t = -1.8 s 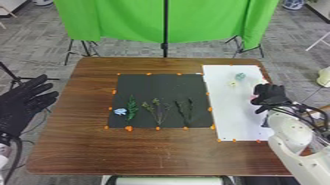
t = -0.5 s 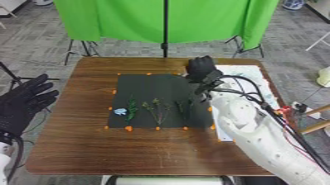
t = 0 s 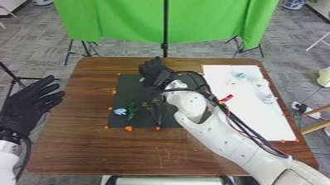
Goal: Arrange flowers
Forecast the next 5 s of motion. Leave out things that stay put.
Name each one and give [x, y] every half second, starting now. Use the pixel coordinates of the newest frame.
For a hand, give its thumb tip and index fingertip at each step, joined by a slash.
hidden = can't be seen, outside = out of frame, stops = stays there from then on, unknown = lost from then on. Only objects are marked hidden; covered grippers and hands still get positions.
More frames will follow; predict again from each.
pink flower: [145, 80] [141, 82] [138, 85] [135, 87] [135, 90] stops
left hand: [62, 100]/[53, 77] [67, 95]/[59, 72] [73, 90]/[65, 67] [78, 85]/[72, 62] [79, 83]/[73, 60] [75, 87]/[69, 65] [71, 93]/[63, 71] [67, 99]/[58, 77] [66, 101]/[56, 78] stops
right hand: [144, 83]/[141, 73] [140, 84]/[137, 75] [136, 85]/[133, 76] [132, 86]/[128, 78] [133, 89]/[128, 80] [124, 81]/[121, 68] [139, 68]/[139, 50] [197, 62]/[201, 42] [240, 77]/[247, 60] [249, 86]/[256, 72] [258, 96]/[265, 85]

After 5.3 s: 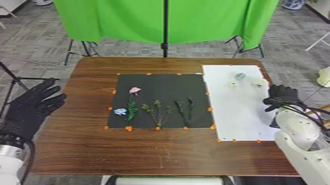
pale blue rose: hidden hidden hidden [169, 75] hidden [150, 101] stops
left hand: [63, 102]/[54, 80] [65, 101]/[55, 79] [66, 101]/[57, 78] [67, 100]/[58, 77] [69, 98]/[60, 75] [70, 98]/[62, 75] [70, 99]/[62, 76] [67, 101]/[58, 78] [64, 102]/[56, 79] stops
right hand: [263, 101]/[270, 92] [225, 91]/[230, 81] [187, 80]/[190, 70] [158, 79]/[158, 69] [141, 93]/[138, 83] [144, 97]/[141, 86] [145, 96]/[144, 82] [172, 76]/[173, 60] [243, 72]/[250, 61] [239, 83]/[242, 70] [234, 87]/[236, 73]

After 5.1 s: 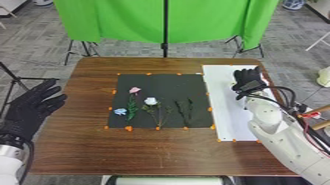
small cream flower: [233, 83] [233, 83] [233, 83] [233, 83] [233, 83] hidden hidden [230, 83] [200, 81] [163, 88] [161, 96]
right hand: [233, 88]/[235, 74] [232, 88]/[235, 75] [231, 87]/[234, 75] [230, 87]/[233, 74] [229, 87]/[232, 74] [227, 87]/[231, 72] [227, 87]/[231, 73] [227, 86]/[229, 77] [198, 84]/[197, 74] [163, 91]/[159, 80] [160, 97]/[156, 86]

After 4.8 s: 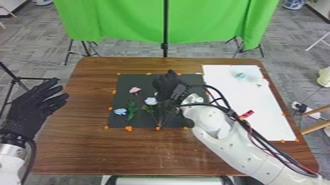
small cream flower: [159, 95] [163, 99] [166, 102] stops
large white flower: [260, 82] [260, 82] [260, 82] [260, 82] hidden [260, 82] [252, 81] [220, 79] [197, 83] [186, 88] [183, 92]
right hand: [159, 96]/[154, 85] [162, 98]/[157, 88] [162, 99]/[158, 88] [178, 87]/[178, 73] [228, 76]/[232, 61] [252, 84]/[259, 72] [248, 84]/[252, 76] [218, 82]/[221, 73] [196, 86]/[195, 76] [186, 90]/[183, 80] [184, 95]/[181, 84]

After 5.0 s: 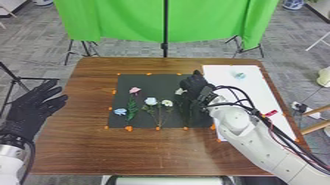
round teal flower: [240, 77] [240, 77] hidden [240, 77] [235, 77] [219, 86] [206, 100] [202, 107] [200, 111] [199, 112] [197, 114]
left hand: [65, 103]/[57, 80] [65, 103]/[57, 80] [64, 104]/[56, 81] [64, 104]/[56, 81] [64, 103]/[56, 80] [64, 104]/[55, 81] [63, 104]/[55, 81] [63, 104]/[55, 81] [63, 103]/[53, 79] [63, 100]/[49, 76] [63, 98]/[45, 72]
right hand: [184, 95]/[181, 84] [184, 96]/[182, 83] [212, 73]/[214, 57] [234, 80]/[238, 67] [231, 82]/[234, 73] [217, 90]/[220, 81] [208, 104]/[208, 94] [206, 107]/[205, 98] [211, 104]/[212, 93] [227, 92]/[235, 75] [243, 80]/[258, 56]

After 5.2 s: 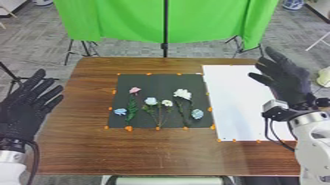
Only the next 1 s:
left hand: [62, 97]/[43, 71] [70, 101]/[52, 75] [75, 103]/[60, 78]
right hand: [249, 75]/[267, 49] [229, 89]/[243, 65] [226, 92]/[240, 68]

